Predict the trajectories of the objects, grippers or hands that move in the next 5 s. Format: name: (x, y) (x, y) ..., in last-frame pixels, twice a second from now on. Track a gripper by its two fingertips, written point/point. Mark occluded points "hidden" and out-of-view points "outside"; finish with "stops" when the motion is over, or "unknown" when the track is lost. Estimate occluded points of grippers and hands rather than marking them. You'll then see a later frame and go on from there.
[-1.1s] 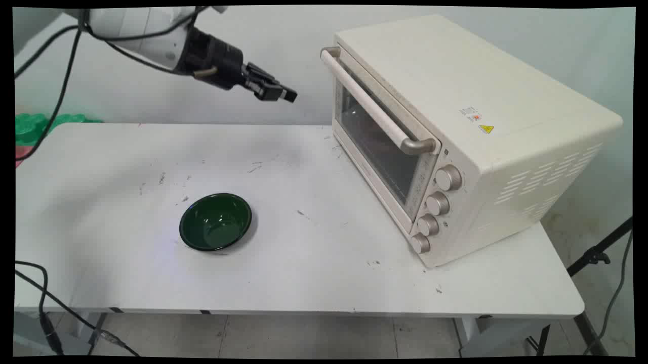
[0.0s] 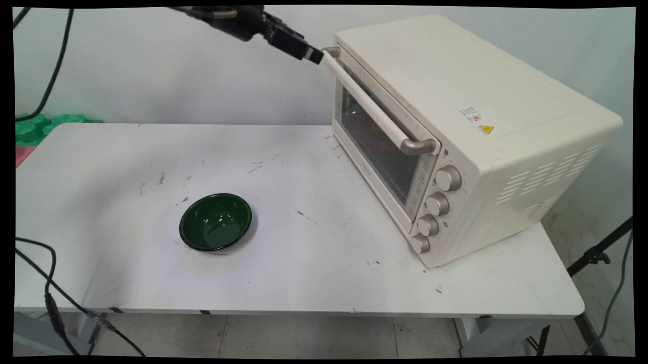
toaster oven glass door: (378, 135) (378, 135) (378, 135) (377, 136) (374, 137) (366, 140) (359, 143) (349, 149) (338, 157) (330, 166) (325, 172)
robot gripper: (318, 61)/(322, 57) (340, 60)/(344, 56) (350, 68)/(353, 64) (358, 79)/(361, 75) (357, 87)/(360, 83) (344, 95)/(347, 90) (331, 102)/(334, 98) (312, 114)/(315, 110) (293, 127)/(295, 123) (276, 139)/(278, 135) (264, 149)/(266, 144)

